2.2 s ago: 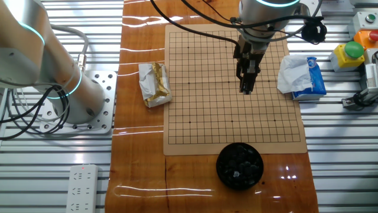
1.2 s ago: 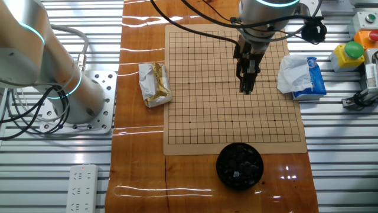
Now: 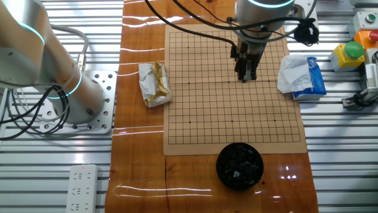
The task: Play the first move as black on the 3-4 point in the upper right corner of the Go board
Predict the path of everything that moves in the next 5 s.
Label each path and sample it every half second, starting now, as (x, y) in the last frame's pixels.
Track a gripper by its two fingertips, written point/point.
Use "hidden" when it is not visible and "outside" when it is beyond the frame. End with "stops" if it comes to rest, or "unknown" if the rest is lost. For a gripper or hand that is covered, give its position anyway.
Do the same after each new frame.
gripper: (241, 76)/(241, 81) (241, 78)/(241, 78) (240, 78)/(240, 78) (240, 86)/(240, 86) (243, 112)/(243, 112) (255, 135)/(255, 135) (253, 141)/(253, 141) (249, 149)/(249, 149) (253, 158)/(253, 158) (251, 166)/(251, 166) (248, 172)/(248, 172)

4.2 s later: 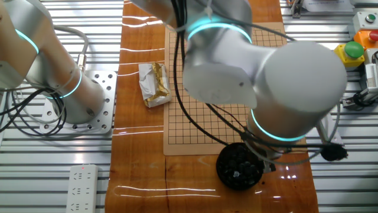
gripper: (254, 160)/(254, 160) (250, 168)/(250, 168) (249, 171)/(249, 171) (248, 173)/(248, 173) stops

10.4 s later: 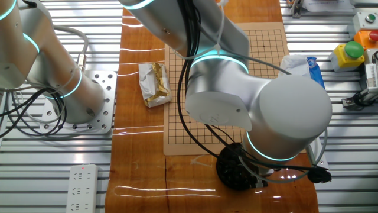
black Go stone: (240, 173) (240, 173) (240, 173) (240, 173) (240, 173) (242, 171) (244, 169) (252, 151) (258, 119) (259, 91) (263, 70)
gripper: (248, 172)/(249, 178) (246, 172)/(247, 179) (245, 172)/(247, 179) (246, 173)/(247, 178) (246, 174)/(246, 175) (246, 171)/(246, 173) (246, 171)/(247, 173) (254, 153)/(255, 154) (260, 120)/(260, 121) (259, 93)/(259, 94) (267, 70)/(267, 71)

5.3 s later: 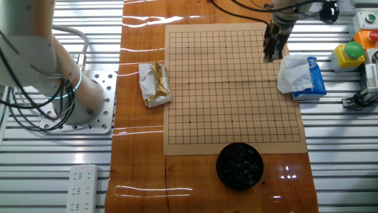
black Go stone: (266, 59) (266, 52) (265, 50) (265, 47) stops
gripper: (267, 63)/(267, 63) (267, 55)/(267, 56) (266, 53)/(266, 54) (266, 52)/(266, 53) (266, 52)/(266, 53) (266, 52)/(266, 53) (266, 52)/(266, 53) (266, 52)/(267, 53) (266, 51)/(266, 52) stops

